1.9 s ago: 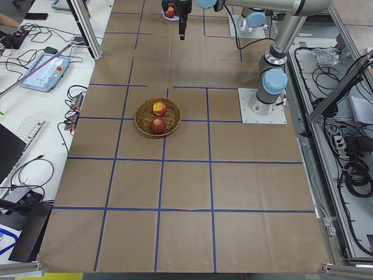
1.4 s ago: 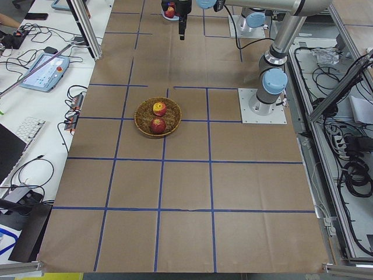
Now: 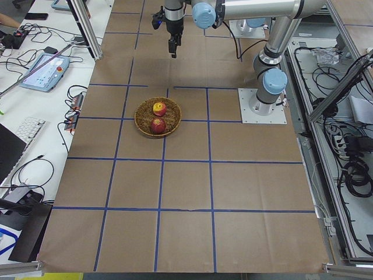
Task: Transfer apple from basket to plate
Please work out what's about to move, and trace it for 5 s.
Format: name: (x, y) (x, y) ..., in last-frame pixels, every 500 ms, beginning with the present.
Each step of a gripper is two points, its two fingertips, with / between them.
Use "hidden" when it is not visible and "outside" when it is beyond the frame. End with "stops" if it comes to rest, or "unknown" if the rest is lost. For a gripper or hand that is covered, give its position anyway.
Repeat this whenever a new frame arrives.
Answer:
red-yellow apple: (159, 109) (159, 109) (159, 109) (159, 109) (159, 109) (158, 102) (158, 80) (160, 61) (163, 58) (166, 55) (167, 54)
robot's left gripper: (175, 56)/(179, 45) (162, 86)/(168, 74) (155, 107)/(162, 96) (156, 112)/(163, 100) (158, 115)/(163, 106) (157, 111)/(160, 104) (158, 84)/(160, 78) (164, 60)/(164, 54) (168, 57)/(169, 51) stops

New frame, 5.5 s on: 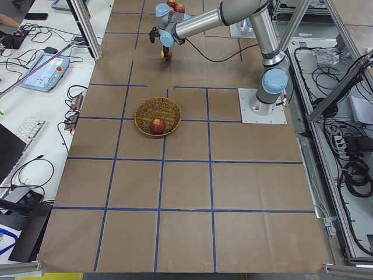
red-yellow apple: (166, 55) (166, 55) (166, 55) (166, 55) (166, 55) (166, 55) (166, 55) (166, 55) (165, 45) (165, 34) (170, 21)
robot's left gripper: (168, 59)/(168, 54) (166, 56)/(167, 47) (168, 47)/(169, 36) (180, 42)/(181, 31) (186, 37)/(187, 26) (188, 36)/(189, 25) stops
robot's right gripper: outside outside outside (178, 0)/outside (171, 25)/(173, 17) (168, 45)/(170, 37) (165, 57)/(167, 48) (165, 62)/(167, 54) (165, 58)/(166, 53) (163, 35)/(163, 29) (164, 11)/(164, 6)

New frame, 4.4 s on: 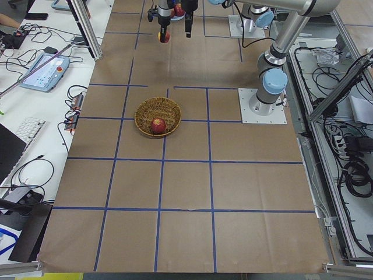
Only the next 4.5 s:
red-yellow apple: (164, 37) (168, 24) (173, 11) (177, 2) stops
robot's right gripper: (163, 43)/(164, 37) (163, 15)/(163, 10) (169, 3)/outside (174, 3)/outside (174, 6)/(173, 2) (174, 6)/(173, 2) (173, 4)/outside outside outside outside

